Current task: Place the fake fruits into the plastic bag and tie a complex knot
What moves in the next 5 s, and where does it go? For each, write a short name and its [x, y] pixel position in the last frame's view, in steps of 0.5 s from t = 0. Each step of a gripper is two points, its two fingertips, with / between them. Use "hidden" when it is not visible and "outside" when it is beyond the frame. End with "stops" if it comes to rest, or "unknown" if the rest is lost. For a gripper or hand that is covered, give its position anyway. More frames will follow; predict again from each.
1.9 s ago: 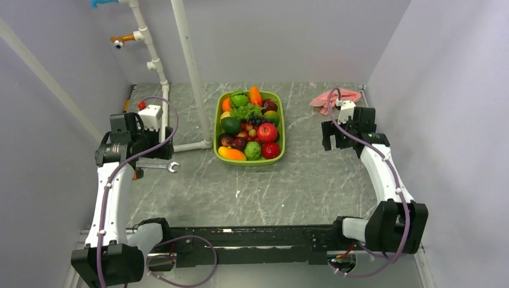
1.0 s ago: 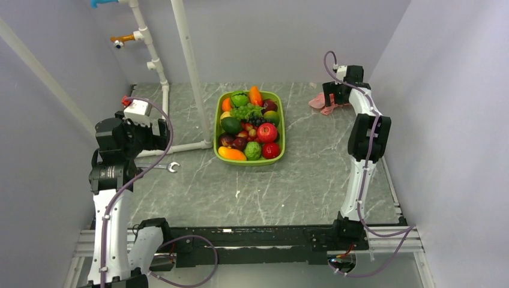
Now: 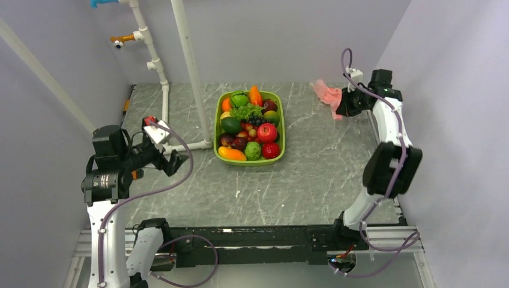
pink plastic bag: [330, 98] [307, 135] [285, 149] [282, 144] [262, 128] [267, 120] [277, 119] [279, 123] [278, 119] [271, 126] [272, 129]
robot's left gripper: [172, 134]/[189, 154] [214, 138]/[217, 168] [266, 137]/[266, 166] [278, 158]/[278, 158] [261, 151]/[261, 151] [265, 143]/[265, 143] [233, 124]/[235, 130] [250, 142]/[254, 165] [236, 148]/[236, 148] [245, 136]/[245, 136] [270, 125]/[270, 125]
robot's right gripper: [336, 113]/[336, 112] [302, 130]/[303, 130] [283, 145]/[283, 144] [280, 134]/[280, 134] [288, 135]/[296, 116] [274, 166]/[277, 146] [286, 148]/[286, 148] [284, 140]/[284, 139] [314, 129]/[314, 129] [318, 137]/[335, 127] [283, 141]/[295, 113]

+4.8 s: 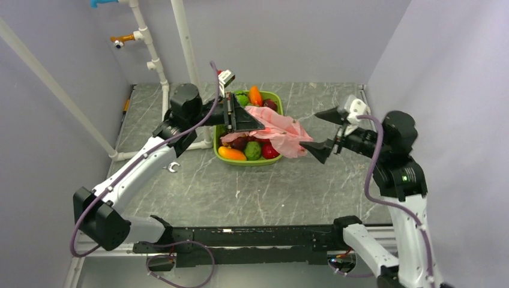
pink plastic bag: [274, 131] [267, 124] [274, 129] [271, 143] [267, 160] [263, 175] [257, 179] [250, 177] [242, 173] [243, 178] [261, 176]
robot's left gripper: [264, 126]/[264, 126] [272, 125]/[272, 125] [221, 116]/[228, 127] [240, 128]/[245, 154] [211, 145]/[211, 145] [239, 131]/[240, 162] [235, 138]/[239, 169] [246, 146]/[246, 146] [237, 151]/[237, 151] [220, 146]/[220, 146] [204, 133]/[212, 150]
robot's right gripper: [300, 140]/[315, 114] [270, 134]/[277, 120] [298, 124]/[299, 123] [283, 135]/[283, 135] [291, 135]/[291, 135] [275, 146]/[276, 145] [271, 145]/[271, 145] [264, 154]/[266, 144] [274, 177]/[282, 154] [286, 153]/[286, 153] [292, 159]/[293, 158]

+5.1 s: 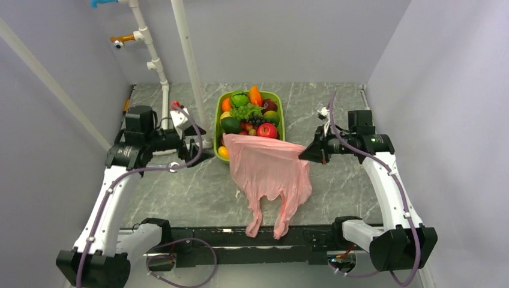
pink plastic bag: [269, 175] [278, 172] [285, 174] [290, 183] [290, 184] [291, 171] [292, 173] [290, 174] [283, 174] [288, 180] [296, 179]
robot's left gripper: [206, 133]/[214, 154] [231, 146]/[235, 171] [233, 171]/[243, 185] [242, 186]/[256, 193] [255, 181]/[255, 181] [263, 160]/[263, 160] [267, 161]/[267, 161] [240, 153]/[244, 173] [253, 177]/[253, 177] [221, 137]/[221, 137] [249, 162]/[251, 191]
robot's right gripper: [299, 156]/[299, 156] [306, 152]/[307, 152] [324, 164]/[324, 163] [325, 168]/[326, 167] [320, 177]/[326, 169] [315, 156]/[327, 133] [295, 145]/[295, 144] [296, 146]/[296, 145] [298, 144]/[298, 144] [316, 152]/[317, 152] [313, 142]/[313, 142]

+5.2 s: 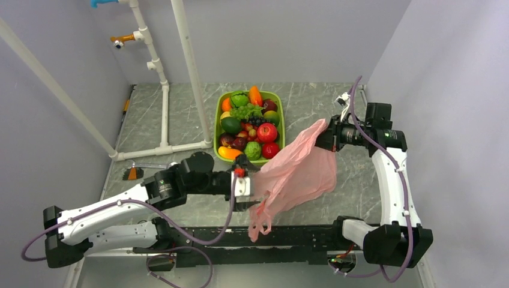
pink plastic bag: [296, 176] [288, 174] [281, 171] [271, 167] [263, 171] [275, 174] [279, 162] [278, 154] [288, 141] [298, 156] [305, 166]
robot's left gripper: [260, 169]/[260, 199] [260, 140]/[267, 162] [238, 127]/[238, 127] [246, 135]/[246, 135] [262, 142]/[262, 142] [266, 140]/[266, 140] [184, 108]/[201, 122] [234, 142]/[240, 152] [209, 140]/[209, 140] [218, 166]/[218, 166] [223, 134]/[228, 160]
robot's right gripper: [311, 142]/[311, 142] [308, 151]/[308, 151] [314, 151]/[314, 151] [316, 151]/[322, 148] [290, 147]/[300, 124] [268, 151]/[268, 149] [288, 134]/[288, 134] [288, 132]/[289, 131] [330, 110]/[330, 110] [332, 112]/[333, 111] [314, 130]/[314, 130]

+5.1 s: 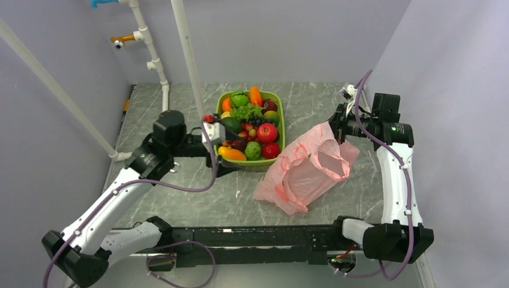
pink plastic bag: [307, 169] [305, 174] [303, 180] [303, 177] [304, 165] [297, 165] [294, 167] [294, 167] [283, 175] [282, 171] [295, 158]
robot's left gripper: [240, 139]/[243, 166] [285, 142]/[293, 169] [295, 138]/[304, 166] [286, 131]/[286, 131] [281, 126]/[281, 126] [282, 126]/[282, 126] [276, 125]/[276, 125] [257, 123]/[257, 123] [277, 128]/[277, 128] [272, 108]/[275, 112] [256, 120]/[265, 147]
robot's right gripper: [311, 131]/[312, 131] [308, 133]/[309, 132] [305, 136]/[306, 136] [306, 137]/[307, 136] [317, 132]/[333, 123] [291, 142]/[305, 135] [300, 140]/[300, 140] [332, 146]/[333, 146] [285, 146]/[302, 127] [297, 141]/[297, 141] [321, 137]/[321, 137]

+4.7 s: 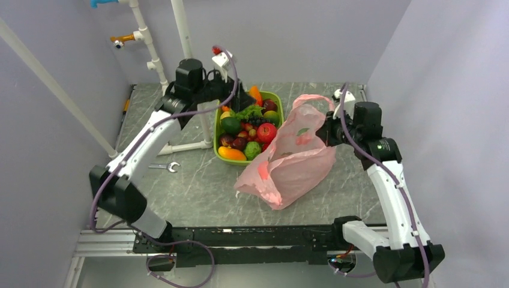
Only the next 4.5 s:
pink plastic bag: [292, 158] [298, 158] [296, 156] [297, 158] [299, 159] [301, 159] [304, 160] [304, 166] [308, 167] [312, 166]
robot's left gripper: [243, 88]/[257, 101] [276, 141]/[278, 171] [279, 118]/[297, 138] [235, 140]/[252, 156] [252, 152]/[252, 152] [271, 157]/[271, 157] [272, 159]/[272, 159] [270, 151]/[270, 151] [270, 154]/[270, 154] [278, 152]/[278, 152]
robot's right gripper: [316, 133]/[316, 133] [320, 139]/[321, 140] [318, 139]/[319, 139] [342, 124]/[342, 124] [332, 142]/[347, 138] [324, 144]/[344, 128] [346, 140]/[367, 123] [342, 161]/[359, 144] [326, 147]/[342, 126] [314, 147]/[317, 141]

